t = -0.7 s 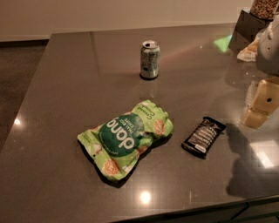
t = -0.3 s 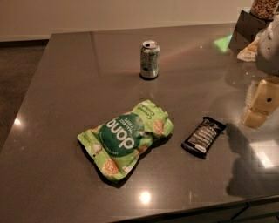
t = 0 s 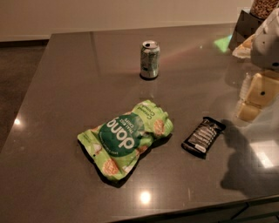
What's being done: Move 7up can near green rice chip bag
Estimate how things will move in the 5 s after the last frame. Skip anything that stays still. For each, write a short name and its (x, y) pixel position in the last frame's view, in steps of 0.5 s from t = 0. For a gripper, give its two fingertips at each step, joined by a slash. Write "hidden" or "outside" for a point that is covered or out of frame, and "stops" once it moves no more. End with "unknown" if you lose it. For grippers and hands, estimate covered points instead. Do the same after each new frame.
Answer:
robot gripper with yellow fingers: (241, 124)/(234, 54) (217, 111)/(217, 50) (199, 100)/(205, 46) (183, 88)/(197, 42) (168, 77)/(188, 37) (157, 71)/(178, 34) (146, 66)/(167, 31) (142, 64)/(160, 34) (140, 62)/(150, 42) (143, 59)/(148, 47) (140, 58)/(145, 46)

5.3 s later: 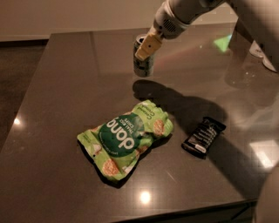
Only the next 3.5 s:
silver-green 7up can: (144, 56) (131, 62) (119, 69) (118, 77) (120, 84) (125, 86) (126, 87) (127, 88)
robot gripper with yellow fingers: (138, 58)/(142, 45) (126, 66)/(131, 51) (115, 73)/(119, 57) (114, 81)/(118, 64) (116, 88)/(120, 71) (120, 90)/(124, 73) (122, 97)/(127, 65) (124, 104)/(129, 55)

